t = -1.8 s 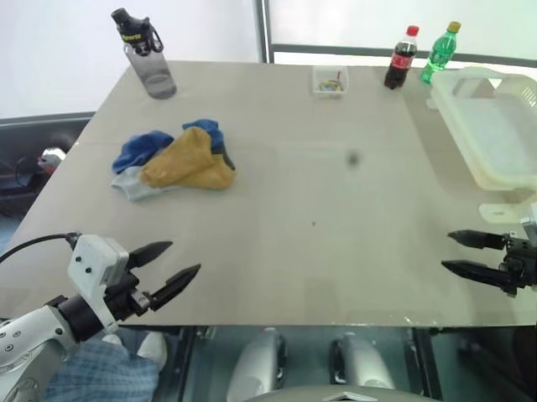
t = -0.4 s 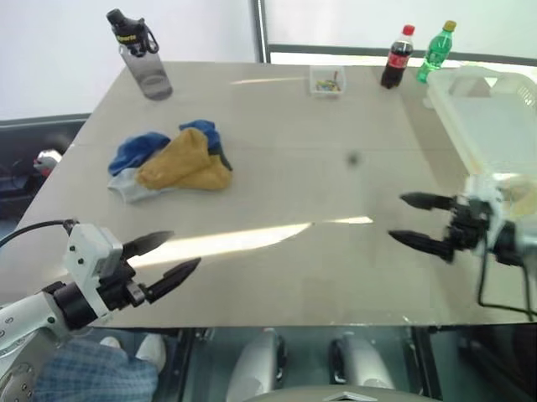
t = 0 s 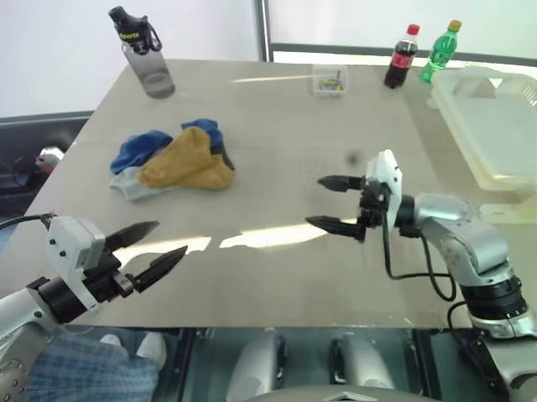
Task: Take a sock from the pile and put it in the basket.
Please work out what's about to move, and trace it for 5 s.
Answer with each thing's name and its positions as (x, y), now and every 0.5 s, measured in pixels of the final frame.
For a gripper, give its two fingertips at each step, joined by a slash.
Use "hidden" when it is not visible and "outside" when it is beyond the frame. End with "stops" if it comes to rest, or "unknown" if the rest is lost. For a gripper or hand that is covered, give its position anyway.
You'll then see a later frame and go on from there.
mustard yellow sock: (179, 157) (179, 157) (179, 157) (179, 157) (179, 157) (178, 157) (180, 151) (256, 173) (311, 201) (321, 215) (318, 217)
left gripper: (159, 223)/(188, 246) (147, 208)/(180, 226) (153, 183)/(187, 194) (161, 169)/(194, 177) (173, 157)/(206, 163) (187, 152)/(204, 154) (194, 144)/(201, 144) (272, 164)/(277, 166) (324, 194)/(327, 197) (331, 197)/(340, 207) (312, 193)/(337, 206)
right gripper: (317, 181)/(305, 219) (309, 181)/(298, 219) (323, 177)/(309, 215) (330, 173)/(315, 210) (331, 171)/(316, 209) (331, 170)/(315, 208) (332, 171)/(316, 208) (383, 171)/(363, 205) (420, 170)/(397, 203) (427, 170)/(403, 202) (428, 169)/(403, 202)

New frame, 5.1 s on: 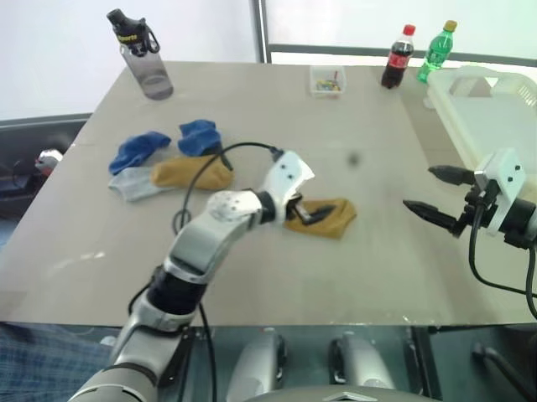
mustard yellow sock: (317, 217) (317, 217) (317, 217) (319, 215) (343, 241) (334, 250) (329, 240) (329, 238) (303, 254) (294, 230) (267, 211)
left gripper: (305, 193)/(336, 207) (280, 186)/(293, 222) (281, 192)/(286, 230) (284, 204)/(285, 217) (310, 217)/(310, 225) (313, 217)/(313, 221) (301, 213)/(301, 218) (301, 210)/(301, 215) (292, 216)/(290, 222) (290, 194)/(286, 202) (267, 210)/(264, 219)
right gripper: (428, 169)/(403, 202) (427, 169)/(403, 201) (427, 168)/(402, 200) (427, 168)/(401, 199) (426, 168)/(401, 199) (425, 168)/(399, 200) (422, 172)/(397, 204) (417, 173)/(394, 206) stops

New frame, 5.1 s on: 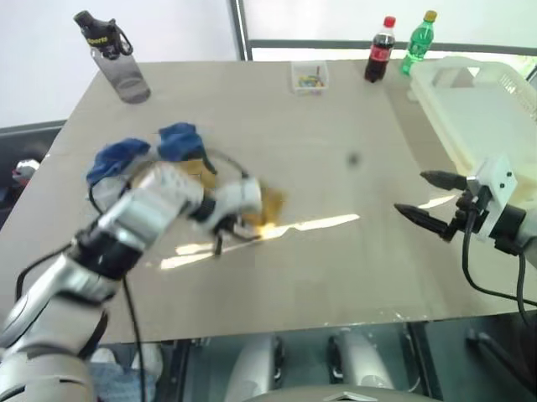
mustard yellow sock: (261, 208) (347, 154) (340, 180) (333, 206) (327, 221) (326, 217) (326, 216) (331, 214) (331, 214) (328, 209) (326, 222)
left gripper: (262, 215)/(258, 225) (330, 151)/(331, 154) (324, 184)/(325, 188) (318, 218)/(319, 221) (304, 237)/(305, 240) (280, 224)/(293, 235) (264, 211)/(279, 225) (302, 226)/(315, 247) (321, 225)/(334, 243) (314, 219)/(316, 223) (289, 226)/(290, 230)
right gripper: (420, 174)/(394, 204) (419, 174)/(394, 205) (419, 173)/(394, 205) (419, 173)/(394, 204) (410, 179)/(386, 209) (381, 187)/(360, 217) (361, 198)/(341, 219) (347, 210)/(344, 214) (345, 210)/(343, 214) (344, 210)/(341, 213) (363, 218)/(360, 221)

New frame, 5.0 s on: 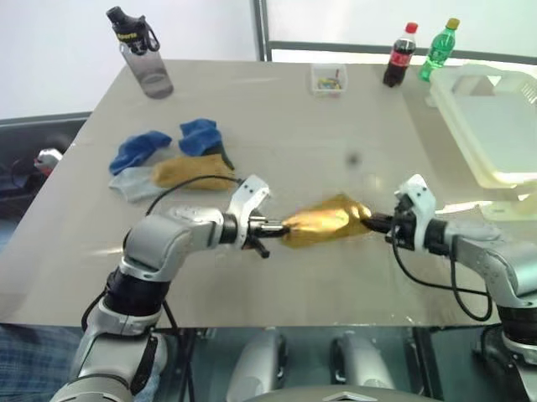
mustard yellow sock: (326, 222) (333, 234) stops
mustard yellow sock: (194, 173) (194, 173) (194, 173) (194, 173) (194, 173) (192, 172) (191, 170) (219, 171) (266, 174) (315, 178) (340, 187)
light grey sock: (152, 176) (152, 176) (152, 176) (152, 176) (152, 176) (152, 176) (152, 176) (157, 177) (166, 180) (174, 182) (174, 182)
blue sock: (201, 137) (201, 137) (201, 137) (201, 137) (201, 137) (201, 137) (201, 137) (203, 139) (207, 141) stops
dark green sock: (215, 157) (215, 157) (215, 157) (215, 157) (215, 157) (215, 157) (215, 157) (219, 158) (227, 161) (232, 163) (232, 163)
left gripper: (289, 226)/(290, 230) (291, 218)/(305, 232) (270, 199)/(286, 219) (211, 184)/(240, 201) (204, 176)/(229, 191) (203, 173)/(224, 187) (209, 178)/(218, 183) (240, 180)/(245, 183) (287, 182)/(291, 186) (336, 189)/(340, 192) (362, 178)/(383, 189)
right gripper: (363, 218)/(360, 221) (383, 224)/(368, 236) (392, 199)/(378, 216) (400, 184)/(389, 209) (400, 181)/(388, 206) (402, 180)/(389, 203) (404, 179)/(390, 203) (405, 180)/(391, 203) stops

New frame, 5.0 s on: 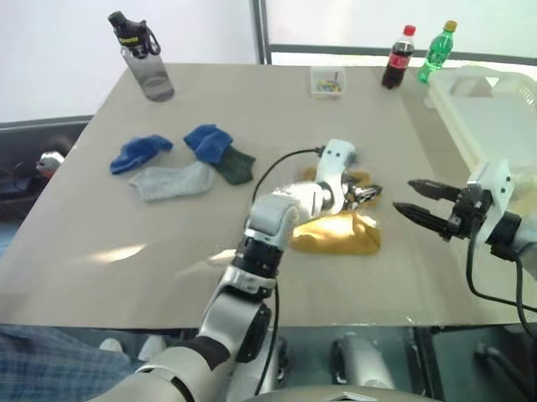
mustard yellow sock: (340, 187) (341, 187) (342, 187) (342, 186) (341, 203) (338, 224) (336, 231) stops
left gripper: (362, 178)/(383, 189) (330, 172)/(345, 181) (319, 174)/(331, 183) (309, 177)/(317, 185) (310, 201)/(314, 205) (305, 228)/(310, 233) (302, 240)/(306, 244) (300, 240)/(308, 249) (296, 228)/(322, 252) (287, 227)/(305, 235) (304, 215)/(306, 220)
right gripper: (408, 182)/(393, 203) (397, 185)/(383, 201) (385, 191)/(375, 201) (373, 197)/(367, 201) (375, 208)/(369, 213) (378, 221)/(371, 227) (378, 224)/(373, 229) (377, 220)/(366, 236) (358, 213)/(349, 234) (361, 229)/(352, 248) (359, 228)/(350, 247)

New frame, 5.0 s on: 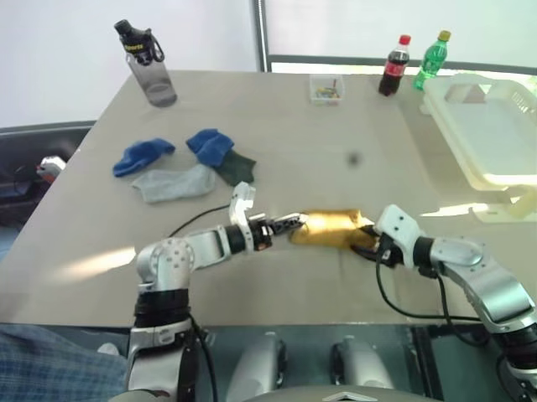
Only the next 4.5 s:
mustard yellow sock: (334, 230) (345, 230) (349, 229) (350, 229) (352, 228) (353, 228) (353, 228) (351, 226) (373, 199) (522, 101)
mustard yellow sock: (334, 228) (345, 228) (349, 227) (350, 227) (352, 225) (353, 225) (353, 226) (351, 224) (373, 196) (522, 98)
left gripper: (304, 215)/(306, 220) (329, 214)/(332, 218) (352, 212)/(355, 215) (361, 214)/(363, 217) (365, 215)/(368, 218) (354, 214)/(358, 222) (307, 210)/(320, 241) (281, 187)/(294, 223) (278, 181)/(291, 219) (262, 156)/(276, 199)
right gripper: (359, 228)/(350, 247) (358, 228)/(349, 247) (358, 226)/(350, 246) (397, 204)/(375, 233) (366, 219)/(340, 231) (368, 219)/(343, 236) (366, 220)/(344, 236) (354, 225)/(349, 229) (373, 198)/(369, 201) (529, 101)/(525, 106)

